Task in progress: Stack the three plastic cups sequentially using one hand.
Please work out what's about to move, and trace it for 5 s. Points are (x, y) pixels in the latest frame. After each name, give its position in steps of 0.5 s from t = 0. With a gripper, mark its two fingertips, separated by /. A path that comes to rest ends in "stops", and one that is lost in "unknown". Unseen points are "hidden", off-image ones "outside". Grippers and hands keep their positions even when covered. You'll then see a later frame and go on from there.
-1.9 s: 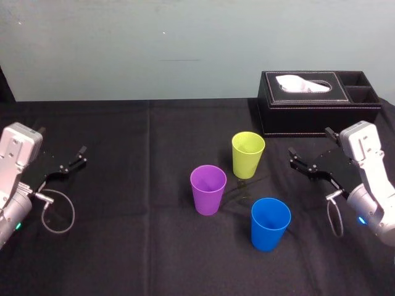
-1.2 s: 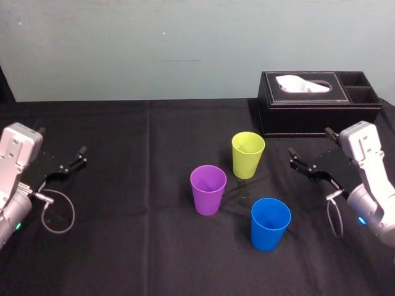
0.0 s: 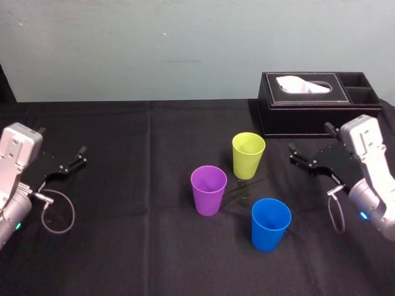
robot's right gripper: (289, 142)/(323, 123) (300, 137)/(333, 118) (306, 151)/(337, 126) (306, 175)/(331, 146) (299, 199)/(322, 169) (293, 217)/(314, 185) (291, 233)/(311, 199) (285, 244)/(303, 210) (277, 245)/(295, 213) (271, 244)/(289, 212) (267, 241)/(285, 209)

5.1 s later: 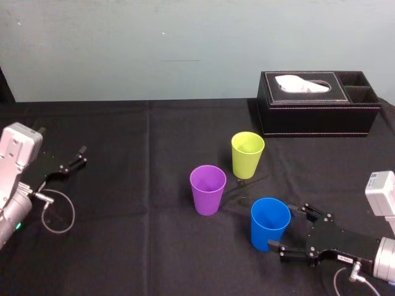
blue plastic cup: (270, 224) (268, 223) (267, 222) (267, 222) (266, 222) (267, 221) (268, 220) (275, 195) (275, 155) (267, 133) (261, 126)
robot's right gripper: (266, 241)/(284, 209) (260, 238)/(278, 206) (254, 236)/(272, 205) (252, 233)/(271, 202) (254, 229)/(268, 205) (254, 228)/(268, 206) (254, 228)/(268, 206) (263, 203)/(279, 182) (264, 152)/(281, 132) (252, 136)/(269, 116) (246, 130)/(264, 112)

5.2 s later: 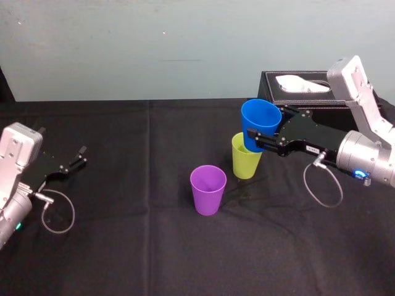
blue plastic cup: (260, 124) (258, 123) (257, 123) (255, 124) (254, 125) (252, 127) (251, 130) (251, 131) (249, 147) (248, 150) (248, 150)
robot's right gripper: (247, 127)/(264, 109) (247, 124)/(264, 106) (245, 125)/(262, 108) (244, 126)/(261, 108) (241, 127)/(258, 110) (239, 130)/(256, 113) (239, 133)/(255, 117) (239, 133)/(255, 117) (236, 137)/(259, 114) (237, 137)/(260, 114) (247, 145)/(270, 120)

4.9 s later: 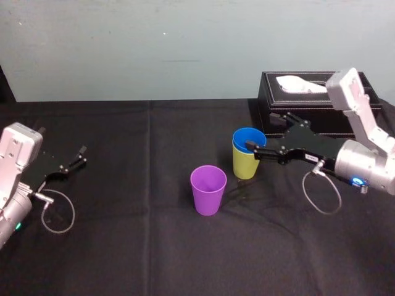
robot's right gripper: (245, 141)/(268, 116) (250, 170)/(271, 142) (237, 202)/(256, 173) (225, 211)/(243, 182) (220, 209)/(238, 182) (212, 206)/(231, 178) (206, 205)/(224, 177) (203, 204)/(221, 177) (199, 201)/(217, 174) (196, 198)/(214, 171) (198, 194)/(212, 174)

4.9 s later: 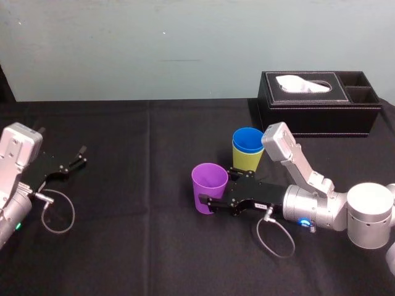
purple plastic cup: (209, 187) (209, 187) (209, 187) (216, 177) (223, 155) (238, 129) (251, 118) (254, 118) (255, 119) stops
robot's right gripper: (197, 195)/(212, 174) (198, 194)/(212, 174) (198, 194)/(212, 174) (204, 187)/(217, 166) (211, 164)/(225, 141) (225, 136)/(241, 115) (239, 124)/(255, 105) (243, 122)/(260, 104) (242, 124)/(259, 107) (242, 126)/(258, 108) (242, 127)/(259, 110)

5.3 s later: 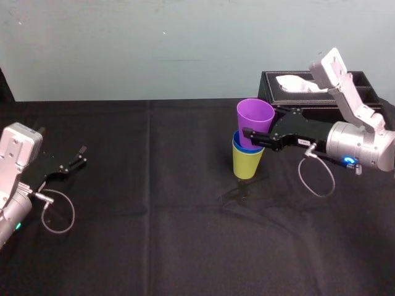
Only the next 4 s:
purple plastic cup: (254, 123) (253, 127) (252, 131) (251, 136) (250, 140) (249, 145) stops
robot's right gripper: (242, 128)/(258, 111) (240, 133)/(256, 117) (240, 133)/(257, 115) (238, 135)/(260, 113) (241, 134)/(264, 111) (268, 132)/(292, 110) (289, 138)/(316, 118) (296, 153)/(322, 135) (295, 152)/(322, 134)

